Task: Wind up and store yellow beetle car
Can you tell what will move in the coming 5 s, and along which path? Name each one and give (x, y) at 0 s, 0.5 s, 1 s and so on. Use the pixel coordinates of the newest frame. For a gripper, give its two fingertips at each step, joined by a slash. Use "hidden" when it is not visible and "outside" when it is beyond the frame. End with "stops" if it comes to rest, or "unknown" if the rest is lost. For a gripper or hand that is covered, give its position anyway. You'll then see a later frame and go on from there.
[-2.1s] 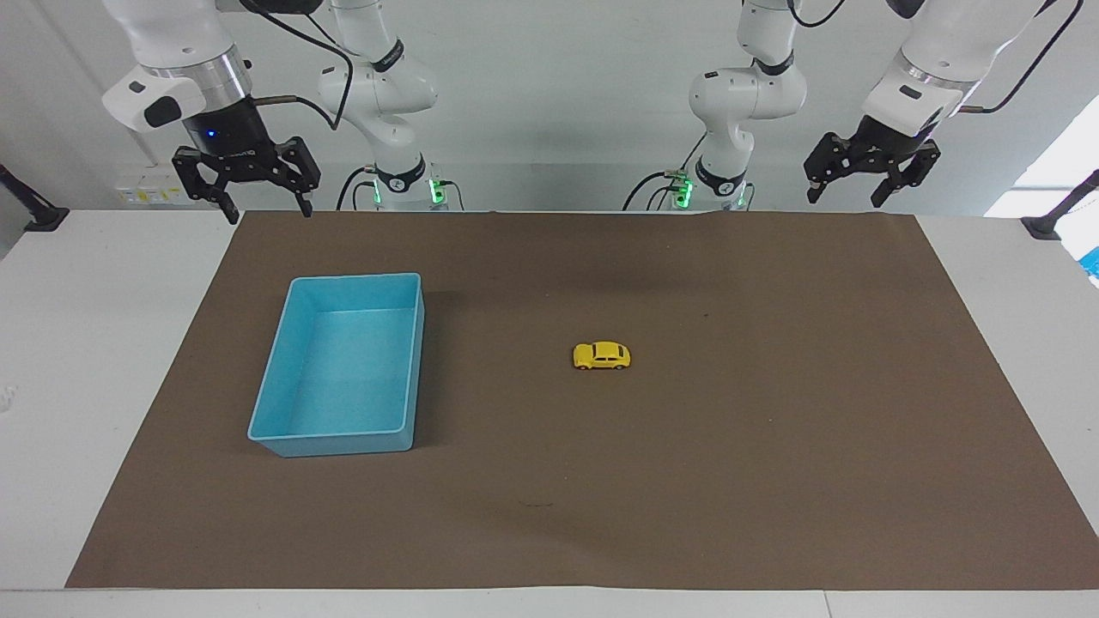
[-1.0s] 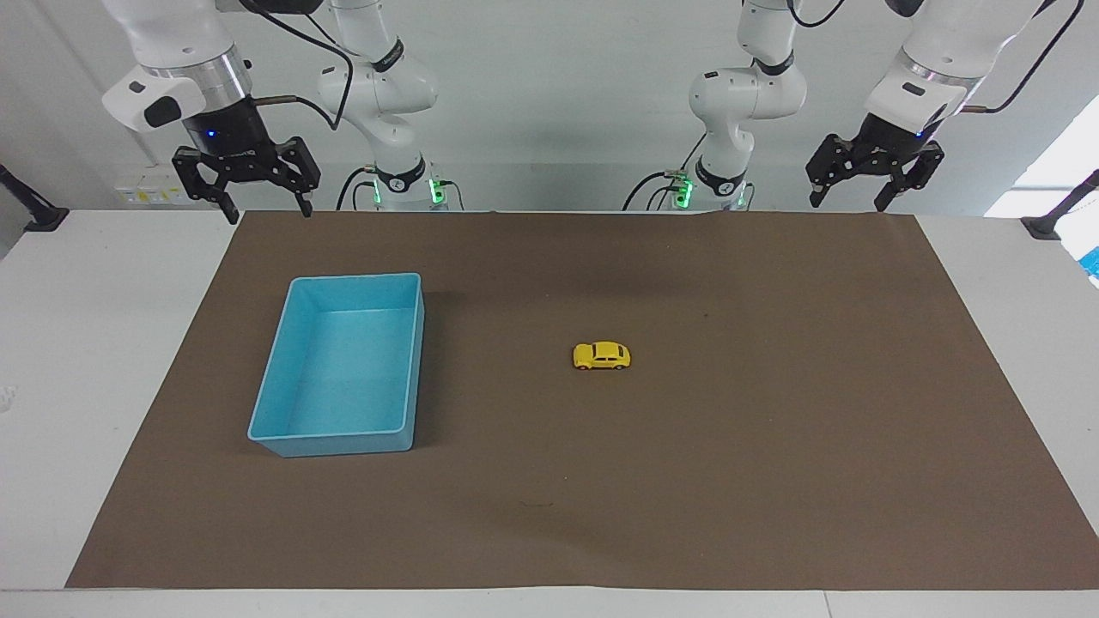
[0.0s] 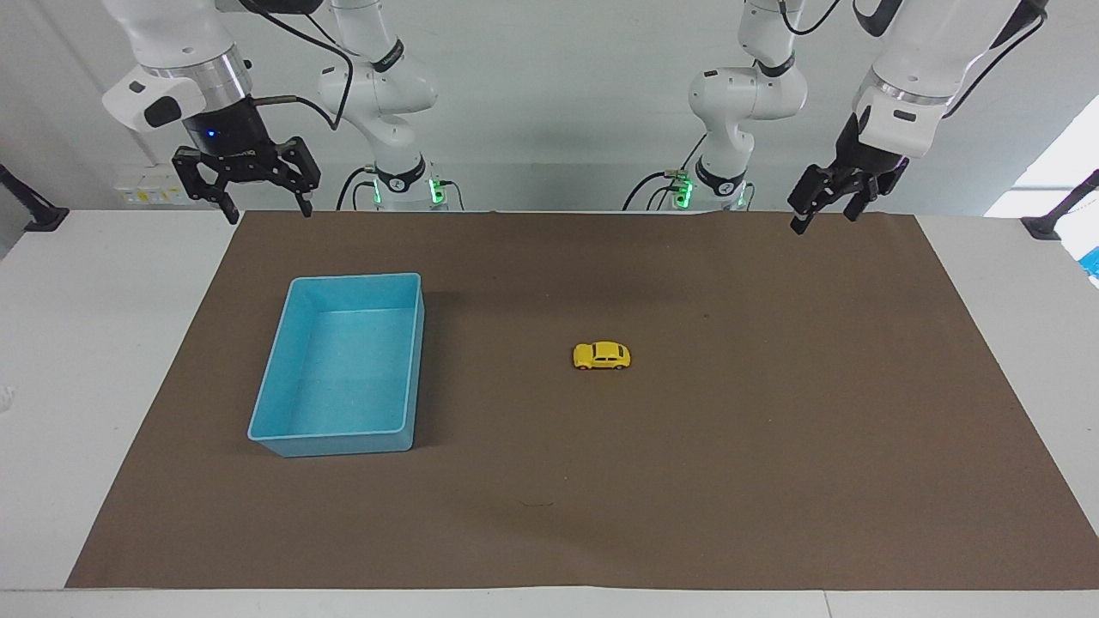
robot's left gripper: (801, 229)/(849, 217) (777, 245)/(808, 219) (772, 269)/(771, 230) (751, 285)/(737, 244) (696, 300)/(684, 257) (629, 336)/(622, 294) (614, 363)/(607, 321) (607, 376)/(602, 336) (609, 379)/(603, 339) (607, 370)/(605, 352) (615, 371)/(612, 353)

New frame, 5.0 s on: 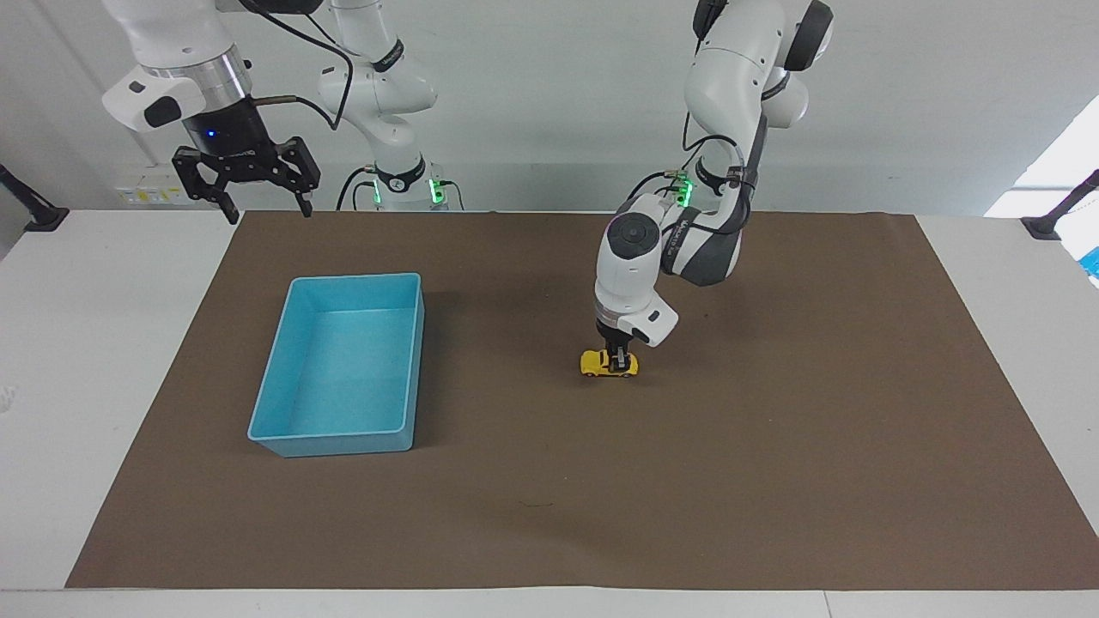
yellow beetle toy car: (608, 364) (633, 366) (657, 371) (645, 372) (593, 371) (474, 369) (456, 367) stops
robot's left gripper: (614, 371)/(611, 353) (639, 374)/(635, 357) (666, 380)/(661, 362) (677, 388)/(669, 361) (689, 384)/(675, 342) (692, 386)/(677, 344) (689, 387)/(682, 344) (690, 382)/(695, 342) (708, 350)/(733, 315) (734, 327)/(774, 303) (757, 314)/(808, 301)
robot's right gripper: (237, 218)/(305, 213) (237, 218)/(305, 213) (237, 218)/(305, 213) (237, 218)/(305, 213) (237, 218)/(305, 213) (237, 218)/(305, 213) (237, 218)/(305, 213) (236, 218)/(305, 213) (245, 217)/(313, 210) (255, 221)/(323, 202) (283, 224)/(341, 193)

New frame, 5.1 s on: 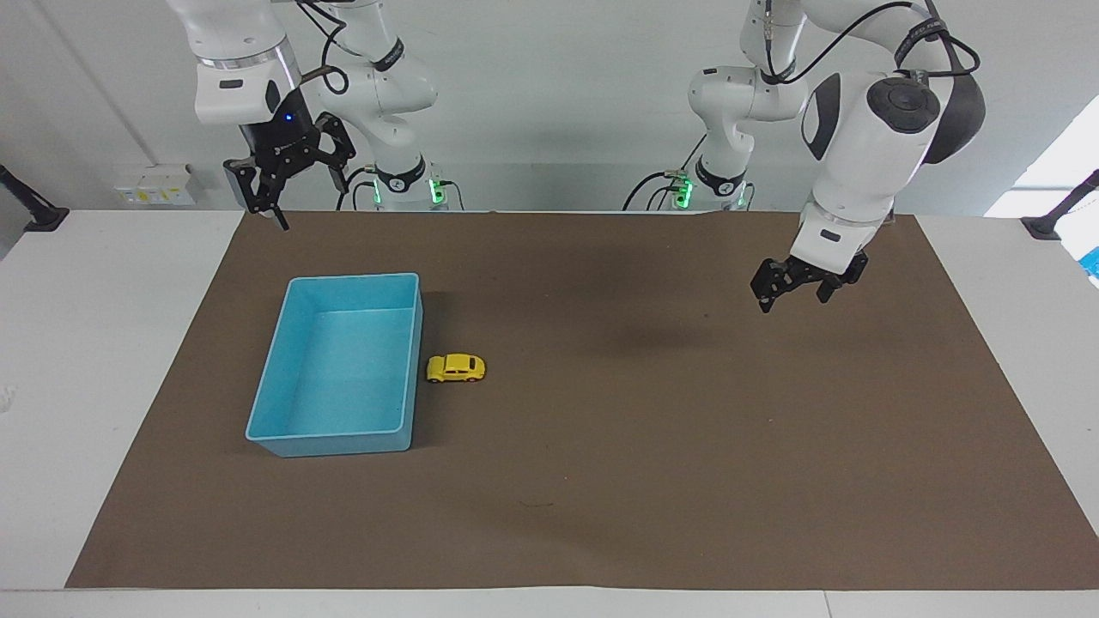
robot's left gripper: (769, 307)/(822, 298) (805, 280)/(863, 281) (835, 259)/(896, 261) (850, 216)/(912, 220) (852, 179)/(916, 185) (838, 178)/(902, 185) (860, 178)/(923, 183) stops
robot's right gripper: (284, 224)/(339, 191) (288, 226)/(331, 188) (309, 226)/(337, 184) (335, 224)/(356, 182) (360, 229)/(375, 186) (383, 237)/(393, 193) (396, 253)/(404, 208) (401, 271)/(409, 226) (408, 293)/(415, 248) (417, 315)/(423, 270) (428, 326)/(433, 282)

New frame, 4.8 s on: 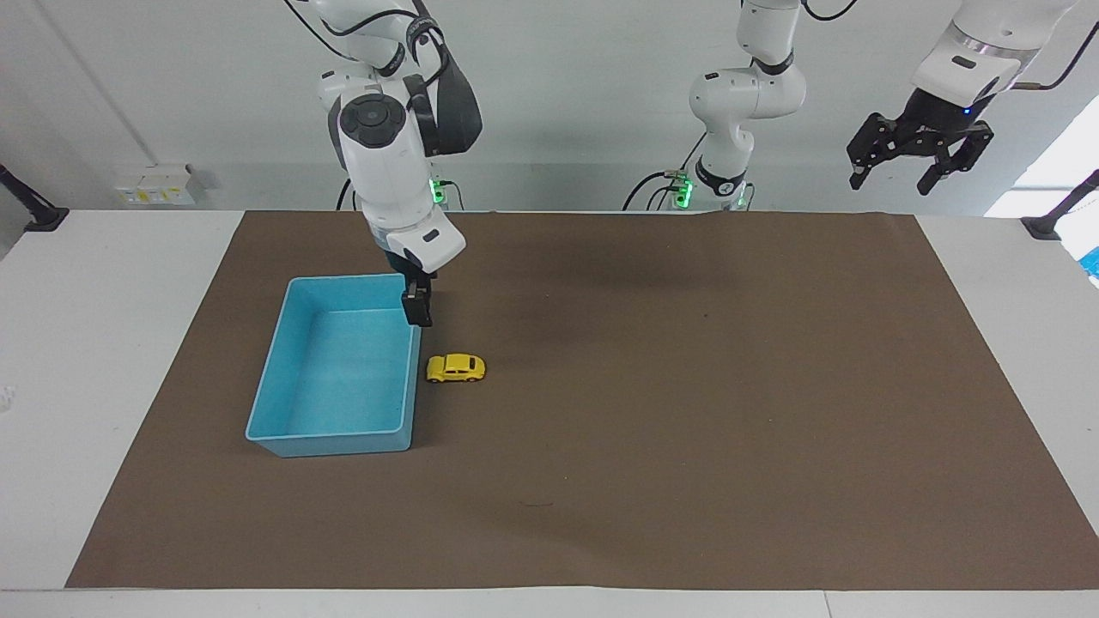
robot's right gripper: (425, 323)/(430, 279) (430, 329)/(434, 286) (444, 348)/(447, 305) (447, 358)/(450, 316) (456, 374)/(458, 333) (458, 385)/(460, 344) (457, 385)/(460, 345) (457, 385)/(460, 345) (459, 380)/(460, 355) stops

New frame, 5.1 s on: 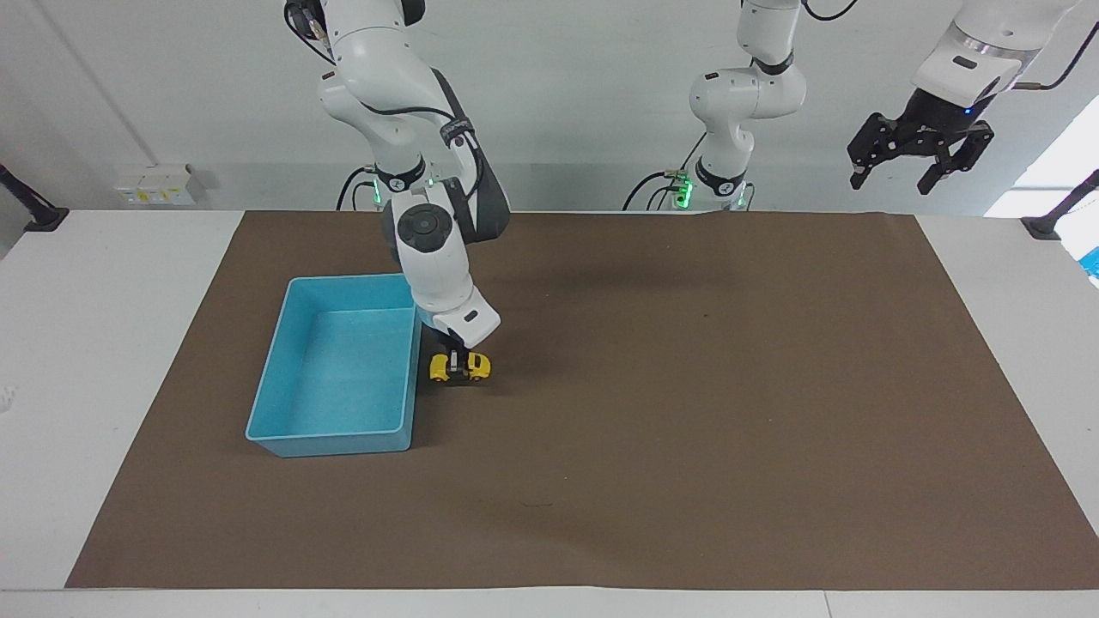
yellow beetle toy car: (460, 366) (458, 351) (435, 338) (397, 335) (357, 334) (341, 331) (340, 336) (346, 344) (349, 350) stops
robot's right gripper: (463, 376)/(464, 356) (464, 359)/(466, 339) (441, 347)/(444, 326) (406, 343)/(408, 322) (361, 344)/(362, 322) (343, 341)/(345, 320) (343, 344)/(345, 324) (349, 352)/(351, 333) (353, 357)/(355, 338) stops

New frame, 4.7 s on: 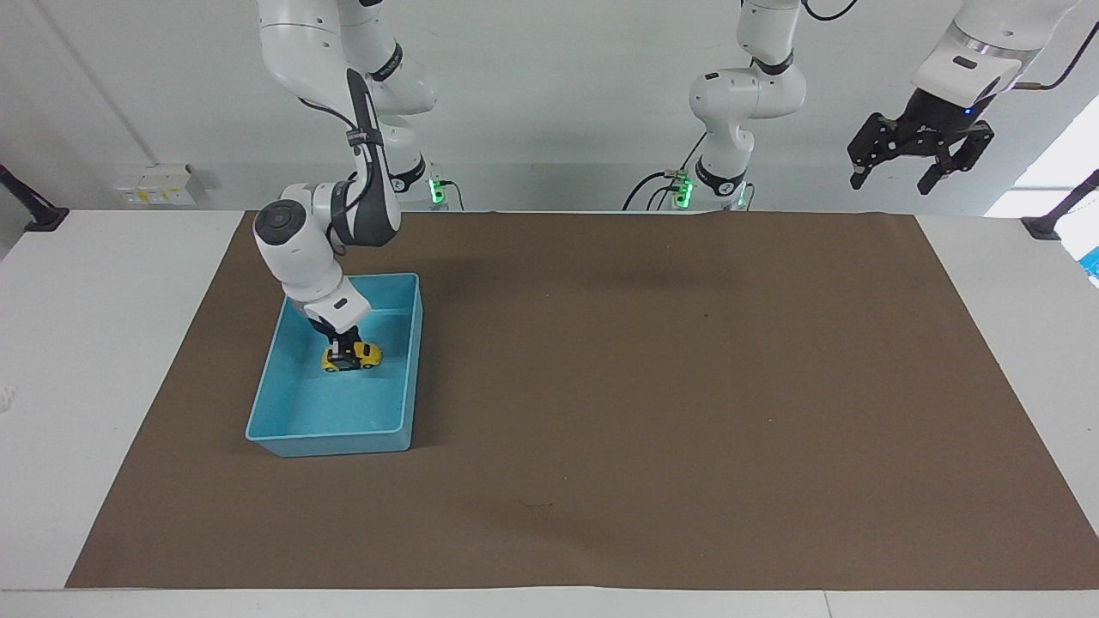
robot's right gripper: (354, 365)/(356, 347) (354, 368)/(356, 344) (352, 374)/(356, 335) (347, 370)/(350, 330) (342, 362)/(346, 321) (333, 356)/(337, 314) (321, 345)/(327, 302) (317, 323)/(325, 280) (328, 314)/(338, 271) (329, 309)/(341, 266) (326, 294)/(351, 252)

